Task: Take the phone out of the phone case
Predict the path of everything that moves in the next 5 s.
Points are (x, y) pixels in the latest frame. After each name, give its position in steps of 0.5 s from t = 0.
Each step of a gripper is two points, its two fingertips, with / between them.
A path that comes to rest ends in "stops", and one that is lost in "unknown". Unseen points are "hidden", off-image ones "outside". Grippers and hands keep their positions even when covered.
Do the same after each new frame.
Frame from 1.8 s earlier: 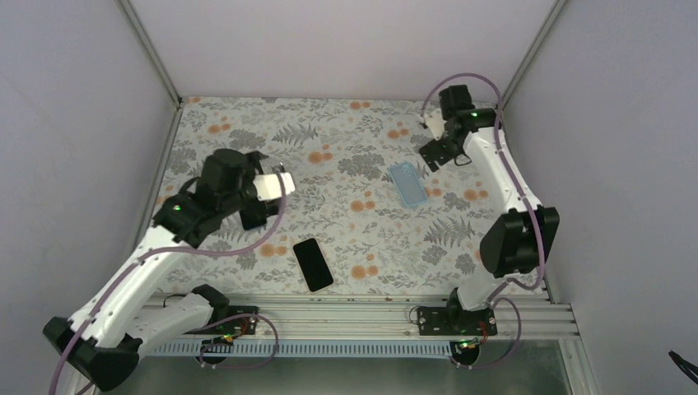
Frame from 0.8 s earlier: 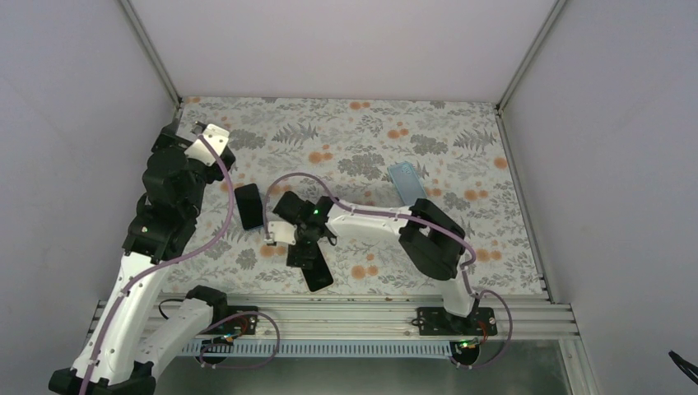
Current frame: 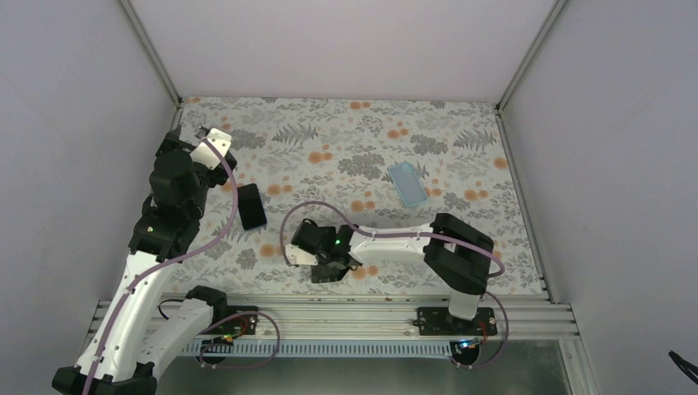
black phone: (323, 259) (327, 253) (332, 247) (336, 242) (336, 243) (334, 245) (335, 241) (330, 217) (322, 192) (314, 178) (309, 176)
beige phone case: (323, 259) (327, 253) (332, 248) (336, 243) (336, 243) (334, 245) (335, 241) (330, 217) (322, 192) (314, 178) (309, 176)
robot's left gripper: (179, 127)/(222, 146) (182, 127)/(224, 146) (185, 131)/(227, 152) (191, 135)/(231, 157) (199, 136)/(237, 159) (205, 142)/(241, 164) (237, 154)/(265, 181) (283, 162)/(298, 187) (294, 170)/(306, 186) (303, 178)/(307, 185) (303, 180)/(304, 181)
robot's right gripper: (318, 272)/(317, 237) (342, 254)/(347, 221) (339, 244)/(341, 214) (343, 247)/(346, 220) (347, 258)/(348, 229) (346, 262)/(345, 233) (345, 257)/(344, 233) (340, 228)/(343, 203) (329, 204)/(334, 178) (322, 194)/(328, 168) (320, 196)/(327, 162)

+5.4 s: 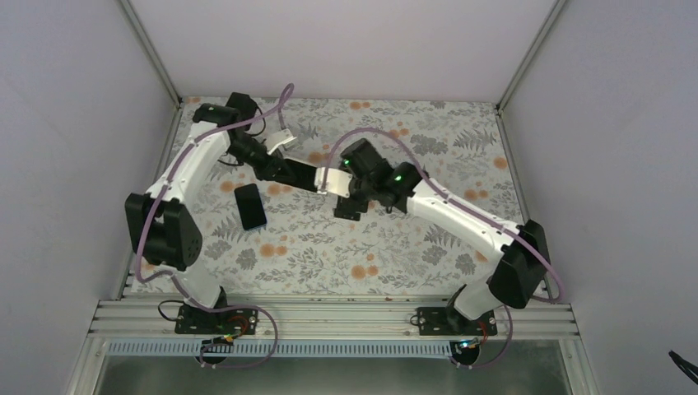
black phone: (302, 175) (297, 195) (299, 199) (301, 200) (301, 200) (300, 195) (298, 194) (297, 204) (300, 201) (303, 199) (303, 196)
beige phone case: (302, 175) (297, 195) (299, 199) (301, 199) (301, 199) (300, 194) (298, 193) (297, 203) (300, 200) (303, 198) (303, 195)
robot's left gripper: (293, 176)/(294, 178) (284, 193)/(285, 196) (285, 198)/(286, 201) (287, 198)/(287, 202) (286, 198)/(287, 201) (285, 193)/(285, 197) (283, 196)/(283, 199) (280, 202)/(280, 205) (285, 199)/(285, 203) stops
robot's right gripper: (335, 208)/(341, 171) (341, 215)/(346, 182) (333, 214)/(335, 182) (329, 212)/(330, 181) (328, 212)/(329, 183) (326, 205)/(328, 175) (325, 188)/(329, 159) (335, 177)/(342, 149) (328, 212)/(331, 179) (329, 204)/(334, 171) (329, 199)/(334, 168)

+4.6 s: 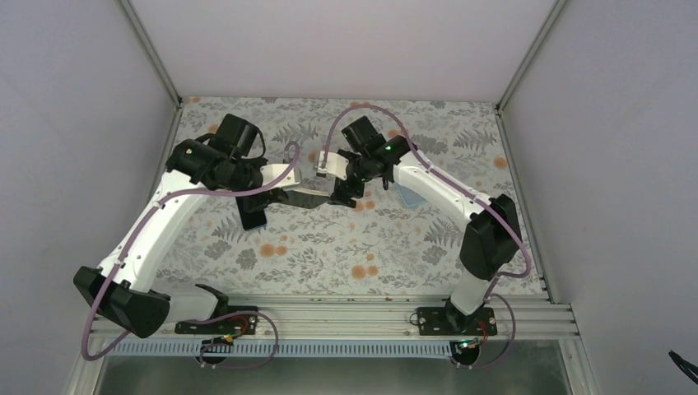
black phone: (303, 197) (302, 195) (303, 193) (305, 191) (310, 188) (314, 186) (316, 185) (310, 188) (302, 189) (303, 178) (308, 166)
beige phone case: (303, 196) (302, 194) (303, 192) (305, 190) (310, 188) (314, 186) (316, 185) (310, 188) (302, 189) (303, 178) (308, 166)
robot's left gripper: (286, 196)/(287, 200) (287, 195)/(288, 199) (289, 192)/(289, 195) (293, 190)/(293, 193) (294, 183)/(295, 187) (292, 181)/(293, 185) (302, 181)/(303, 185) (291, 188)/(292, 192) (284, 185)/(285, 188) (282, 158)/(289, 172) (270, 112)/(290, 147)
robot's right gripper: (329, 203)/(334, 170) (328, 197)/(333, 167) (329, 197)/(332, 168) (331, 195)/(333, 169) (323, 182)/(329, 157) (318, 183)/(315, 160) (315, 184)/(308, 161) (307, 196)/(299, 174) (300, 192)/(299, 187) (304, 179)/(303, 178) (318, 178)/(317, 177)

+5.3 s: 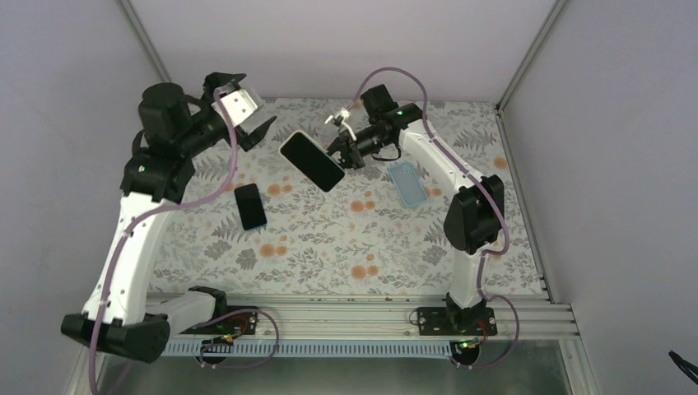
black phone: (312, 160) (321, 104) (335, 98) (335, 98) (334, 95) (333, 94) (332, 94) (333, 97) (337, 104) (341, 112) (304, 135)
beige phone case: (312, 160) (321, 104) (335, 98) (335, 98) (334, 95) (333, 94) (332, 94) (334, 94) (338, 94) (343, 94) (365, 117)
robot's left gripper: (245, 77)/(275, 117) (304, 103)/(325, 141) (325, 101)/(343, 135) (330, 102)/(348, 135) (329, 97)/(349, 128) (326, 90)/(348, 119) (311, 87)/(335, 106) (330, 101)/(342, 110) (342, 109)/(343, 111) (348, 122)/(349, 123) (308, 143)/(309, 144)
robot's right gripper: (319, 164)/(319, 163) (328, 113)/(328, 112) (339, 108)/(340, 108) (340, 107)/(341, 107) (340, 105)/(341, 105) (340, 104)/(341, 104) (339, 101)/(340, 102) (339, 106)/(340, 106) (340, 110)/(340, 110) (349, 108)/(350, 108) (382, 116)/(384, 116)

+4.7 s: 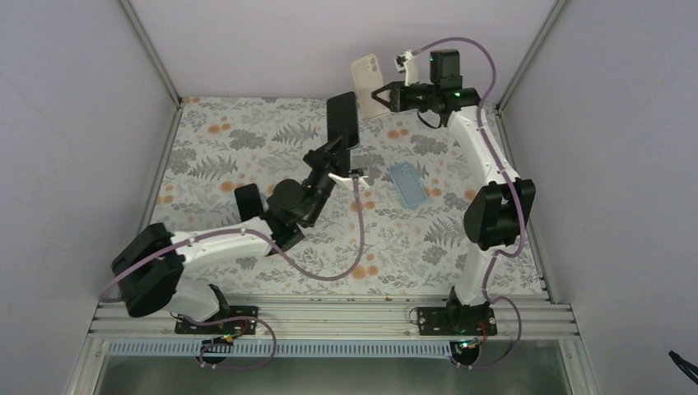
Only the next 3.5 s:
black phone: (342, 120) (270, 148) (224, 179) (221, 195) (218, 211) stops
beige phone case: (370, 85) (361, 145) (351, 184) (352, 184) (352, 184) stops
robot's left gripper: (347, 133)/(348, 134) (264, 150)/(265, 151) (230, 192)/(231, 194) (221, 210)/(221, 211) (223, 212)/(227, 233) (220, 176)/(230, 210) (179, 120)/(216, 142) (142, 107)/(188, 117)
robot's right gripper: (373, 95)/(374, 95) (378, 155)/(379, 154) (354, 189)/(355, 189) (355, 190)/(356, 189) (356, 190)/(357, 189) (365, 192)/(387, 181) (410, 124)/(446, 109) (436, 143)/(472, 135)

